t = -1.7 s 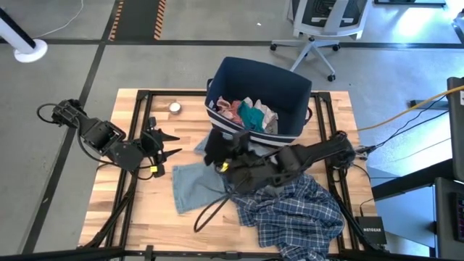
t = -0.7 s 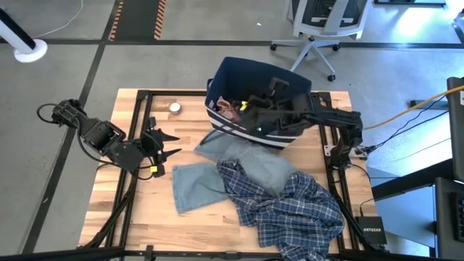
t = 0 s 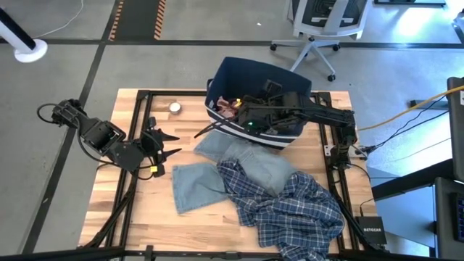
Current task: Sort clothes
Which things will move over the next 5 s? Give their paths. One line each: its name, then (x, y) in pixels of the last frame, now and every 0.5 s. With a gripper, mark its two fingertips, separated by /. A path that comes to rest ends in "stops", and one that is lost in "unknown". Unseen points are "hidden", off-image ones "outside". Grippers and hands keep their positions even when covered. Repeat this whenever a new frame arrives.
blue plaid shirt: (288, 211) (288, 211) (288, 211) (288, 211) (289, 212) (291, 213) (294, 215) (297, 217) (299, 218) (302, 219) (308, 219)
robot's right gripper: (250, 108)/(255, 97) (244, 152)/(246, 137) (255, 185)/(252, 173) (251, 191)/(248, 179) (251, 202)/(247, 191) (270, 228)/(266, 215) (289, 244)/(287, 230) (247, 204)/(247, 191) (233, 182)/(233, 170) (259, 217)/(256, 204) (300, 229)/(298, 215)

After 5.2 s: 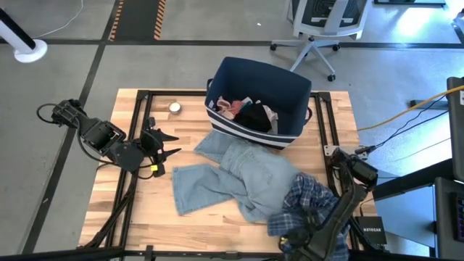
blue plaid shirt: (310, 220) (307, 220) (300, 224) (293, 228) (287, 231) (287, 231) (287, 231) (287, 231) (288, 231) (296, 225) (299, 226)
light blue jeans: (238, 175) (238, 175) (228, 176) (218, 177) (210, 178) stops
robot's right gripper: (314, 238)/(312, 224) (298, 244)/(297, 228) (271, 197)/(270, 184) (244, 200)/(243, 188) (223, 199)/(221, 186) (242, 216)/(238, 202) (262, 205)/(260, 192) (254, 232)/(252, 217) outside/(258, 252) (288, 229)/(286, 216) (300, 251)/(297, 236)

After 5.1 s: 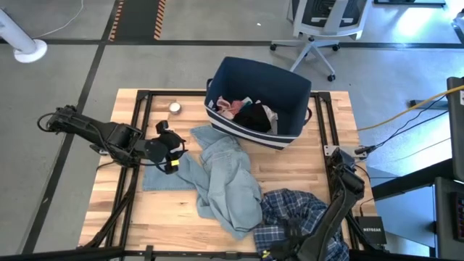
blue plaid shirt: (299, 227) (302, 222) (305, 217) stops
robot's left gripper: (186, 141)/(188, 150) (186, 141)/(188, 149) (186, 141)/(188, 150) (186, 141)/(188, 149) (185, 141)/(187, 149) (185, 144)/(187, 152) (185, 142)/(187, 150) (186, 142)/(188, 150) (194, 154)/(195, 161) (202, 158)/(202, 165) (205, 160)/(206, 168)
robot's right gripper: (293, 252)/(291, 237) outside (289, 240)/(288, 227) (281, 213)/(281, 201) (258, 220)/(258, 206) (264, 203)/(266, 190) (258, 208)/(260, 195) (245, 207)/(248, 195) stops

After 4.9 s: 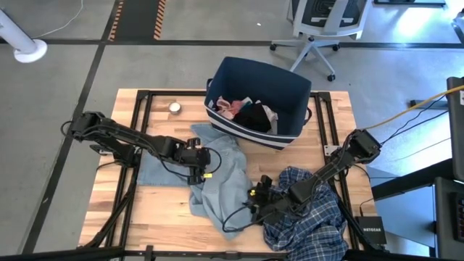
robot's left gripper: (206, 160)/(206, 168) (205, 160)/(206, 168) (205, 161)/(205, 168) (205, 161)/(205, 169) (205, 163)/(205, 171) (205, 166)/(205, 173) (205, 166)/(205, 173) (205, 166)/(205, 173) (206, 166)/(206, 173) (206, 165)/(205, 172) (192, 136)/(193, 145)
robot's right gripper: (243, 204)/(246, 192) (243, 208)/(247, 193) (249, 212)/(252, 194) (248, 207)/(252, 190) (247, 219)/(248, 202) (243, 225)/(243, 207) (238, 219)/(240, 202) (232, 214)/(236, 198) (228, 201)/(235, 186) (231, 185)/(232, 184) (225, 187)/(225, 185)

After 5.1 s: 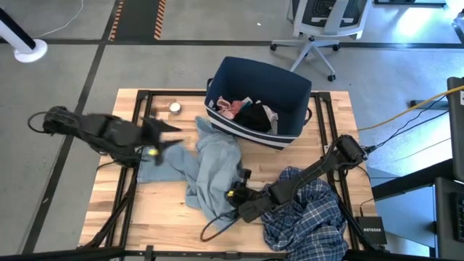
light blue jeans: (203, 170) (198, 163) (199, 144) (225, 112) (230, 129) stops
robot's left gripper: (184, 131)/(185, 139) (168, 125)/(170, 133) (172, 129)/(174, 137) stops
robot's right gripper: (222, 187)/(223, 185) (211, 162)/(211, 159) (221, 110)/(222, 107) (255, 64)/(257, 62) (258, 93)/(260, 90) (250, 105)/(252, 101) (248, 96)/(255, 84) (242, 117)/(247, 101) (245, 185)/(246, 171) (250, 179)/(254, 167) (221, 164)/(225, 152)

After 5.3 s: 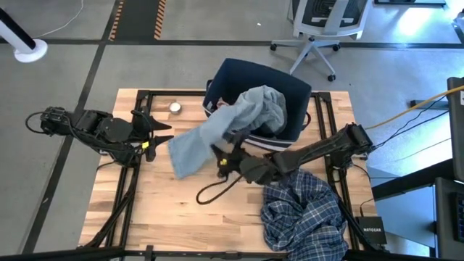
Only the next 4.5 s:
robot's right gripper: (212, 144)/(218, 131) (238, 83)/(248, 71) (249, 108)/(255, 96) (243, 116)/(249, 102) (238, 170)/(238, 156) (240, 167)/(239, 157) (220, 158)/(219, 148) (197, 148)/(196, 138) (203, 112)/(205, 99) (242, 104)/(247, 91)

